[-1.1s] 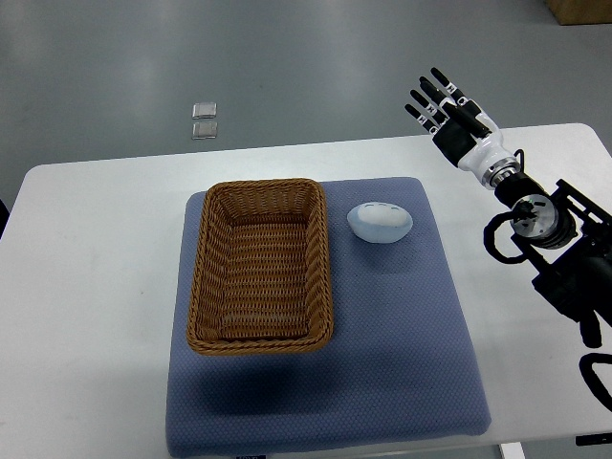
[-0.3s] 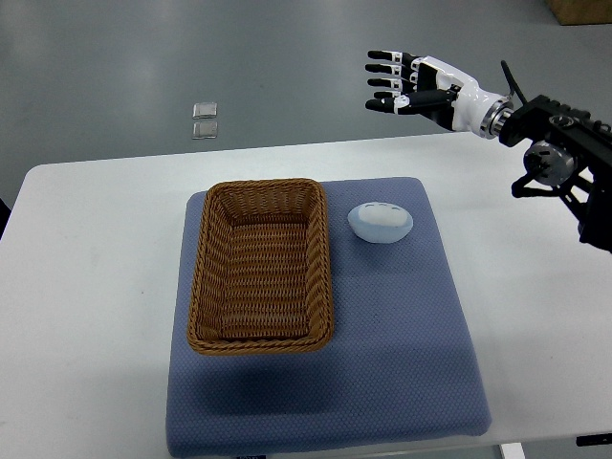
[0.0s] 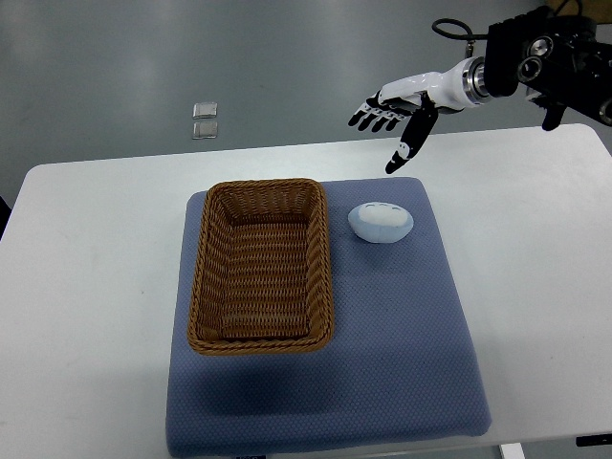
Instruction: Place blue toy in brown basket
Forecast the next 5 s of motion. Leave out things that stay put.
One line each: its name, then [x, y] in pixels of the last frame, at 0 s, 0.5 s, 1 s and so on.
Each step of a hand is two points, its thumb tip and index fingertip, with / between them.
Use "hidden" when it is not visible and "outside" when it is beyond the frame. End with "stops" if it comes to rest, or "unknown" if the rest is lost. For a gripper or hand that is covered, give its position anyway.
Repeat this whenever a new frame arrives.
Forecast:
light blue plush toy: [380, 223] [380, 223] [380, 223] [380, 223] [382, 212] [367, 182] [331, 173] [305, 199] [283, 227] [269, 256] [265, 266]
black and white robot hand: [388, 171]/[350, 123] [391, 197]/[352, 158] [384, 225]/[348, 186] [384, 242]/[354, 201] [382, 231]/[360, 193] [362, 195]/[346, 160] [327, 187]/[309, 150] [300, 213]/[285, 177] [279, 241]/[264, 205] [265, 271]/[248, 234] [269, 285]/[241, 239]

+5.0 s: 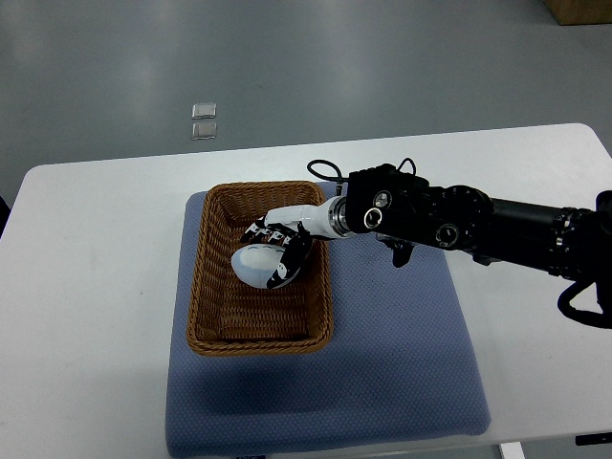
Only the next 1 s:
black and white robot hand: [270, 286]/[242, 240] [252, 269]/[220, 218] [270, 159]/[238, 140]

